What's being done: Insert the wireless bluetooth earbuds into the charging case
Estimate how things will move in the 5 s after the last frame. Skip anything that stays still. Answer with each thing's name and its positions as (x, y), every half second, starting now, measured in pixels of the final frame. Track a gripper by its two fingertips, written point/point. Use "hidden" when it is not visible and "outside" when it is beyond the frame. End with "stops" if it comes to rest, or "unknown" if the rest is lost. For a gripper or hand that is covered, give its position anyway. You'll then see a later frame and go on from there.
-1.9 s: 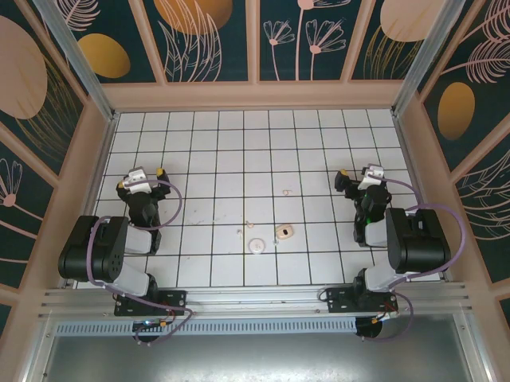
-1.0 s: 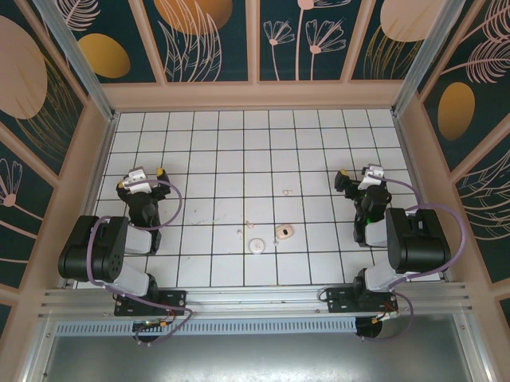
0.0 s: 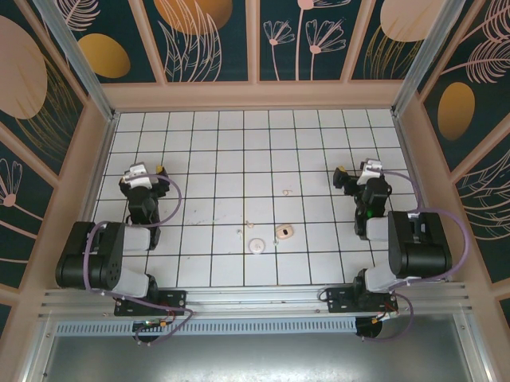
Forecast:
pink earbud charging case: (284, 232) (284, 232) (284, 232) (284, 232) (284, 232) (284, 232) (281, 222) (271, 201) (261, 186) (253, 174) (244, 169)
robot's left gripper: (131, 174)/(156, 168) (157, 158)/(174, 155) (175, 174)/(190, 171) (176, 178)/(191, 174) (177, 179)/(191, 176) (177, 182)/(191, 179) (185, 182)/(198, 180) (202, 164)/(212, 167) (207, 165)/(216, 172) (212, 167)/(221, 175) (228, 172)/(235, 182)
robot's right gripper: (342, 167)/(368, 171) (318, 149)/(344, 154) (280, 212)/(304, 210) (275, 228)/(296, 223) (273, 234)/(292, 228) (276, 234)/(292, 228) (277, 226)/(292, 224) (263, 196)/(276, 201) (255, 182)/(266, 189) (247, 164)/(256, 172) (237, 162)/(245, 171)

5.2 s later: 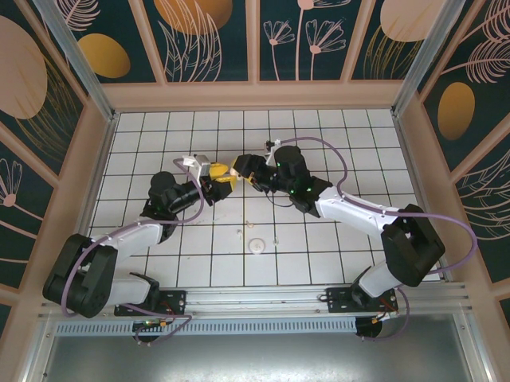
pink earbud charging case: (238, 170) (238, 168) (237, 165) (238, 165) (244, 164) (248, 161) (249, 160) (249, 161) (249, 164) (254, 168) (254, 174)
robot's left gripper: (228, 168)/(236, 178) (233, 167)/(237, 172) (232, 165)/(236, 170) (234, 167)/(236, 169) (240, 168)/(241, 171) (245, 161)/(246, 165) (246, 160)/(246, 164) (246, 161)/(246, 165) (246, 157)/(247, 168) (243, 156)/(246, 173) (242, 169)/(245, 187)
robot's right gripper: (233, 164)/(241, 172) (232, 161)/(240, 169) (231, 159)/(238, 167) (229, 158)/(241, 169) (264, 153)/(276, 152) (264, 163)/(268, 149) (258, 168)/(258, 156) (256, 165)/(255, 158) (256, 168)/(256, 162) (262, 169)/(263, 163) (263, 176)/(263, 170)

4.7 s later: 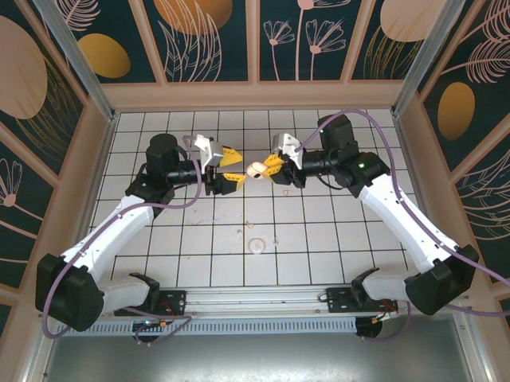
pink earbud charging case: (257, 170) (252, 177) (248, 180) (247, 181) (247, 182) (248, 181) (248, 180) (248, 179) (248, 178) (250, 177) (245, 178)
robot's left gripper: (242, 159)/(246, 177) (243, 173)/(245, 188) (245, 177)/(246, 189) (245, 180)/(246, 184) (244, 183)/(244, 187) (244, 183)/(245, 188) (245, 181)/(246, 186) (246, 180)/(247, 185) (246, 179)/(247, 184) (247, 179)/(248, 184) (243, 190)/(245, 192)
robot's right gripper: (264, 173)/(265, 167) (259, 179)/(259, 173) (255, 182)/(256, 176) (254, 183)/(254, 175) (256, 180)/(259, 166) (263, 160)/(268, 148) (265, 166)/(270, 153) (251, 189)/(254, 169) (251, 177)/(255, 160) (261, 161)/(268, 146) (280, 167)/(295, 166)

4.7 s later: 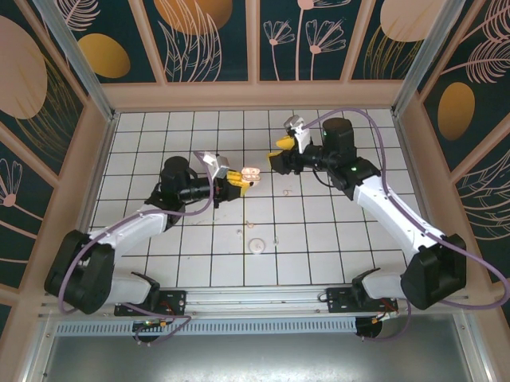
pink earbud charging case: (250, 177) (242, 178) (234, 180) (227, 181) (226, 178) (227, 179) (227, 180) (227, 181) (227, 181) (228, 178) (236, 176)
robot's left gripper: (247, 180)/(248, 184) (240, 186)/(242, 188) (232, 185)/(234, 187) (226, 188)/(227, 189) (225, 185)/(227, 186) (226, 185)/(228, 186) (225, 186)/(227, 187) (226, 187)/(227, 188) (226, 187)/(227, 188) (226, 185)/(227, 186) (236, 182)/(238, 185)
robot's right gripper: (267, 156)/(277, 144) (277, 189)/(292, 190) (281, 210)/(293, 212) (279, 181)/(291, 181) (277, 184)/(288, 183) (283, 197)/(293, 197) (284, 183)/(294, 180) (284, 191)/(292, 188) (284, 195)/(292, 192) (284, 196)/(290, 195) (265, 159)/(271, 158)

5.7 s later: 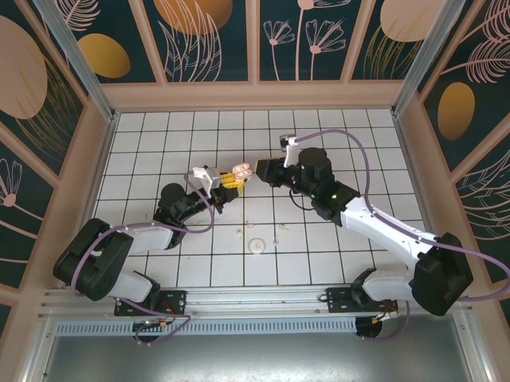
pink earbud charging case: (242, 173) (237, 170) (234, 172) (231, 174) (229, 174) (229, 175) (229, 175) (229, 176) (229, 176) (231, 175) (233, 168)
robot's left gripper: (240, 178)/(242, 181) (236, 176)/(238, 178) (232, 179)/(234, 181) (229, 180)/(232, 182) (228, 180)/(231, 182) (228, 181)/(230, 183) (228, 181)/(230, 184) (228, 183)/(230, 185) (228, 183)/(230, 185) (231, 180)/(233, 183) (232, 173)/(234, 176)
robot's right gripper: (257, 162)/(263, 161) (277, 193)/(287, 194) (283, 219)/(295, 219) (281, 225)/(292, 225) (279, 231)/(289, 231) (280, 224)/(289, 224) (281, 229)/(289, 229) (281, 232)/(288, 231) (283, 231)/(287, 230) (266, 185)/(270, 185) (254, 147)/(258, 146)

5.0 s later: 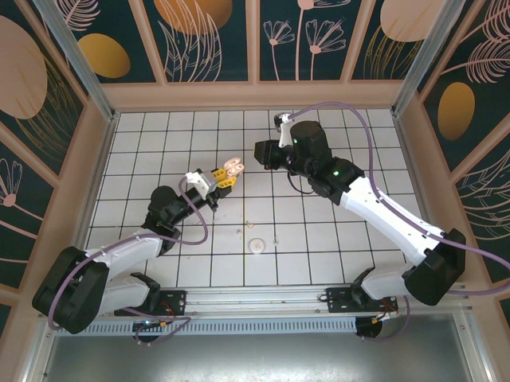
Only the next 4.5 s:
pink earbud charging case: (233, 168) (232, 164) (231, 162) (231, 161) (231, 161) (232, 162) (231, 162) (231, 161) stops
robot's right gripper: (255, 147)/(260, 147) (243, 149)/(247, 148) (241, 151)/(245, 150) (240, 153)/(244, 153) (239, 154)/(243, 153) (240, 157)/(244, 156) (239, 159)/(244, 157) (236, 161)/(245, 159) (246, 155)/(256, 154) (246, 153)/(252, 153)

